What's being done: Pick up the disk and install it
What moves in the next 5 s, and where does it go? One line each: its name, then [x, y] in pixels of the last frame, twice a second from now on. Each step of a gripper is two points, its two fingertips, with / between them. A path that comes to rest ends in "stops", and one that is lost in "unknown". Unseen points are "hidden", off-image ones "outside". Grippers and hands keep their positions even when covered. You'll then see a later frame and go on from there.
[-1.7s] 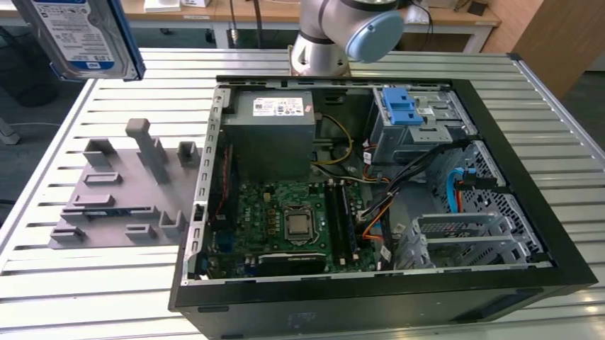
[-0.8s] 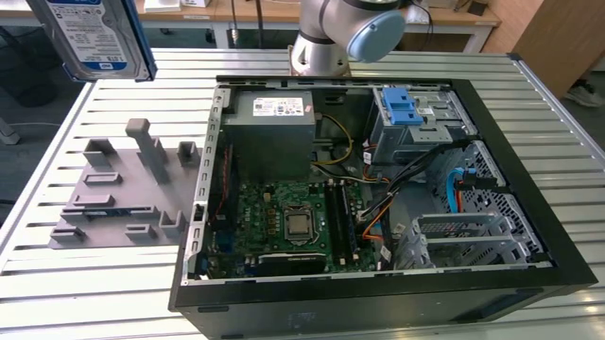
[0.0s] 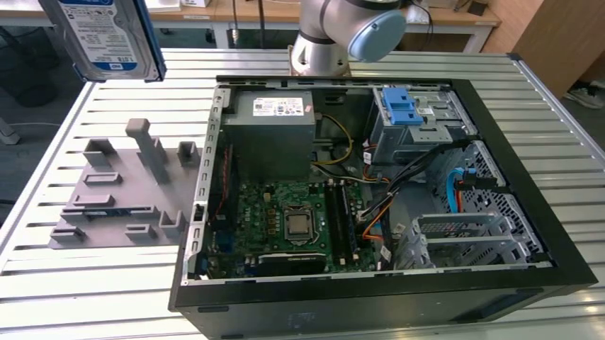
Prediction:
hard disk in blue caddy: [103, 30] [108, 30] [113, 30] [118, 30] [126, 31] [133, 31] [141, 32] [146, 34] [149, 36] [153, 39] [156, 41]
gripper: outside outside outside outside outside outside/[92, 0] outside/[102, 1] outside/[107, 4] outside/[111, 7] outside/[115, 10] [126, 1]/[119, 12]

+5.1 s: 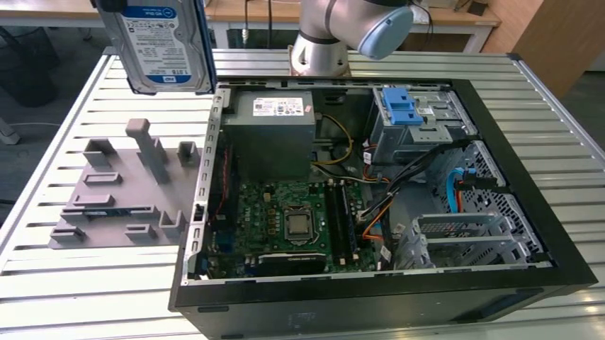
hard disk in blue caddy: [157, 42] [162, 45] [171, 46] [182, 48] [195, 48] [205, 49] [214, 51] [222, 52] [226, 52] [231, 53] [235, 56]
gripper: [127, 2]/[119, 13] [131, 4]/[124, 16] [140, 6]/[133, 18] [154, 7]/[148, 19] [167, 8]/[161, 20] [179, 9]/[174, 21] [189, 11]/[185, 23] [195, 13]/[191, 25] [201, 12]/[198, 25] [206, 14]/[203, 27] [209, 16]/[206, 29]

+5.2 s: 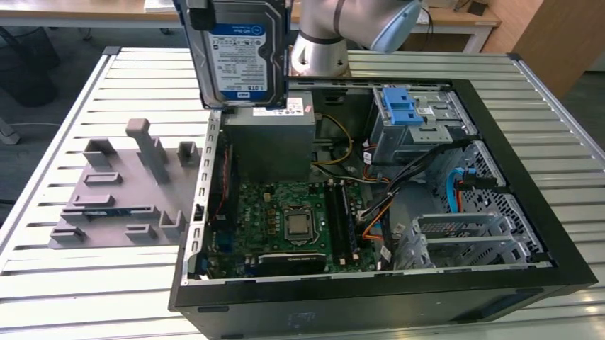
hard disk in blue caddy: [236, 57] [245, 57] [254, 58] [262, 58] [271, 59] [279, 59] [287, 59] [296, 59] [304, 59] [310, 59] [315, 60]
gripper: [211, 17]/[208, 30] [220, 18]/[218, 32] [234, 19]/[232, 32] [243, 19]/[241, 33] [246, 19]/[244, 33] [255, 20]/[253, 33] [262, 20]/[260, 33] [269, 20]/[267, 33] [276, 20]/[275, 33] [283, 20]/[282, 33] [290, 20]/[290, 33]

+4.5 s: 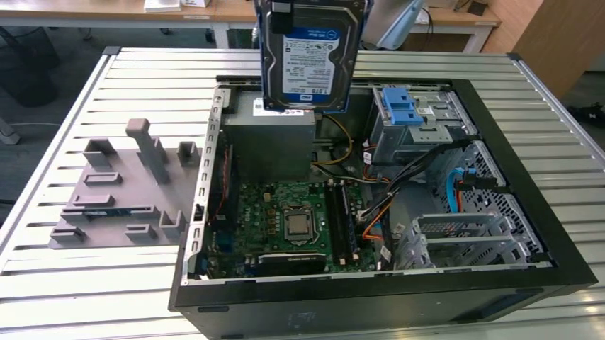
hard disk in blue caddy: [310, 59] [315, 60] [320, 60] [325, 60] [330, 60] [330, 60] [330, 60] [330, 60] [334, 63] [339, 66] [343, 69]
gripper: [283, 20]/[282, 33] [290, 20]/[290, 33] [297, 20]/[297, 33] [303, 20]/[303, 33] [304, 20]/[304, 33] [304, 20]/[304, 33] [304, 20]/[304, 34] [303, 23]/[304, 36] [304, 29]/[305, 43] [305, 34]/[306, 49] [310, 36]/[311, 51]

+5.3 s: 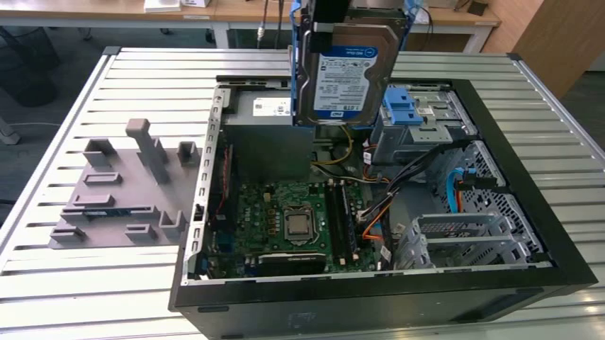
hard disk in blue caddy: [346, 71] [353, 75] [358, 81] [360, 90] [362, 98] [365, 98] [370, 99] [374, 100] [377, 104] [379, 109] [381, 112]
gripper: [320, 37]/[322, 51] [329, 40]/[332, 54] [331, 49]/[333, 65] [332, 59]/[335, 75] [333, 63]/[336, 80] [335, 64]/[338, 81] [342, 65]/[345, 82] [346, 66]/[350, 83] [347, 70]/[351, 87] [349, 75]/[353, 93] [350, 80]/[354, 98]

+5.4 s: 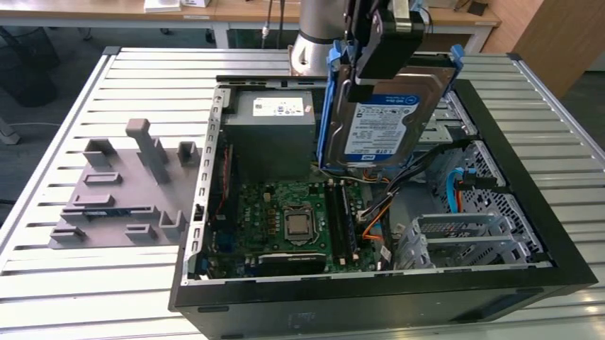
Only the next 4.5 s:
hard disk in blue caddy: [384, 115] [389, 120] [395, 124] [400, 128] [403, 134] [406, 139] [409, 143] [412, 147] [416, 151] [419, 155]
gripper: [355, 81]/[359, 99] [365, 81]/[370, 99] [368, 86]/[373, 104] [370, 93]/[376, 112] [372, 101]/[378, 121] [374, 104]/[379, 124] [384, 104]/[391, 124] [385, 107]/[391, 127] [387, 112]/[393, 133] [389, 118]/[395, 140]

